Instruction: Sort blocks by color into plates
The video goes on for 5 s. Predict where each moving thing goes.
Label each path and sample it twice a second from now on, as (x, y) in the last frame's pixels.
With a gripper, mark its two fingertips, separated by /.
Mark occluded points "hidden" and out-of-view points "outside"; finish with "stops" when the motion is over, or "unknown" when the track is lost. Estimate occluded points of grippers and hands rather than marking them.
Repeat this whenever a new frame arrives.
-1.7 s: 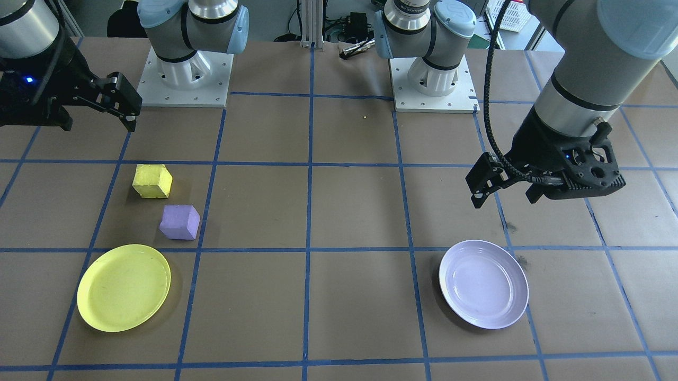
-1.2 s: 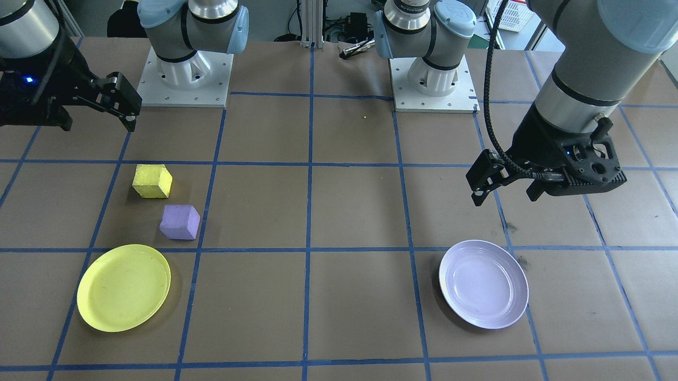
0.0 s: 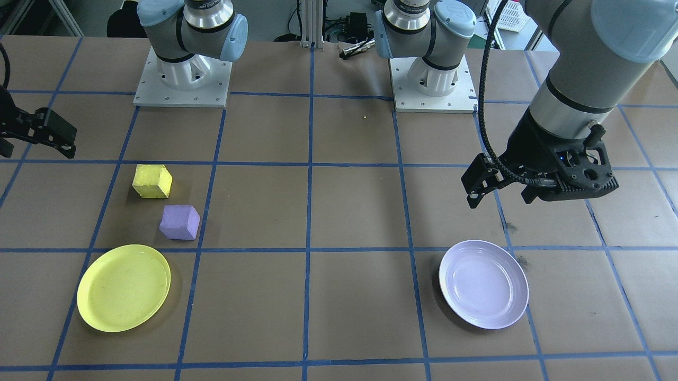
yellow block: (153, 181) (153, 182) (153, 183) (149, 185) (135, 192) (122, 201) (124, 235) (125, 269) (126, 284) stops
robot's left gripper: (524, 199)/(473, 203) (516, 199)/(465, 202) (498, 193)/(447, 194) (493, 196)/(442, 197) (501, 195)/(449, 197) (506, 194)/(453, 196) stops
robot's right gripper: (72, 153)/(15, 151) (124, 178)/(79, 180) (152, 175)/(113, 177) (160, 177)/(139, 178) (156, 179)/(143, 179) (126, 194)/(109, 194) (123, 247)/(103, 247) (135, 271)/(93, 273) (136, 268)/(92, 270) (174, 239)/(130, 243) (194, 219)/(158, 224)

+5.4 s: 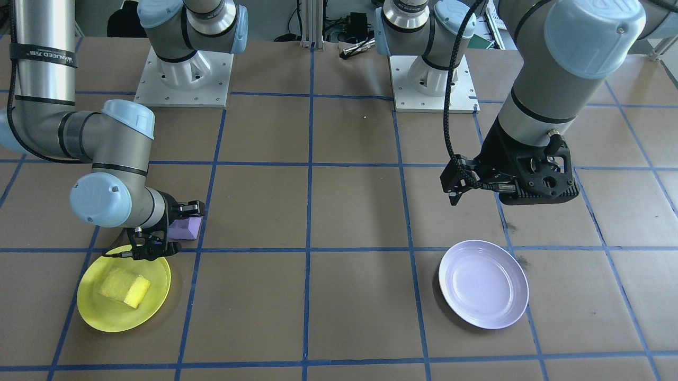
purple block: (184, 223) (235, 211) (285, 198) (324, 191) (335, 197) (346, 203) stops
robot's left gripper: (507, 197)/(455, 200) (506, 192)/(454, 195) (506, 193)/(454, 196) (505, 196)/(453, 199) (505, 199)/(454, 202) (494, 200)/(444, 202) (446, 198)/(398, 197) (387, 193)/(346, 188) (375, 185)/(337, 182) (371, 194)/(334, 192) (366, 203)/(335, 202)
robot's right gripper: (184, 216)/(184, 216) (186, 214)/(185, 214) (259, 195)/(256, 195) (337, 179)/(329, 180) (367, 185)/(331, 191) (362, 190)/(325, 196) (306, 191)/(263, 194) (201, 150)/(151, 143) (170, 100)/(113, 90) stops

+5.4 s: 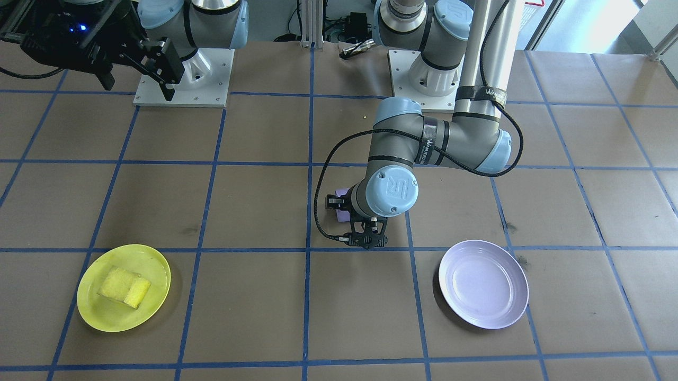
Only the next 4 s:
purple block: (349, 205) (391, 213) (434, 222) (466, 249) (488, 273) (494, 278) (500, 284) stops
robot's left gripper: (349, 207)/(349, 207) (359, 200)/(359, 200) (422, 217)/(422, 217) (486, 255)/(486, 255) (494, 274)/(485, 273) (522, 277)/(483, 275) (528, 275)/(487, 274) (520, 261)/(475, 263) (510, 217)/(459, 219)

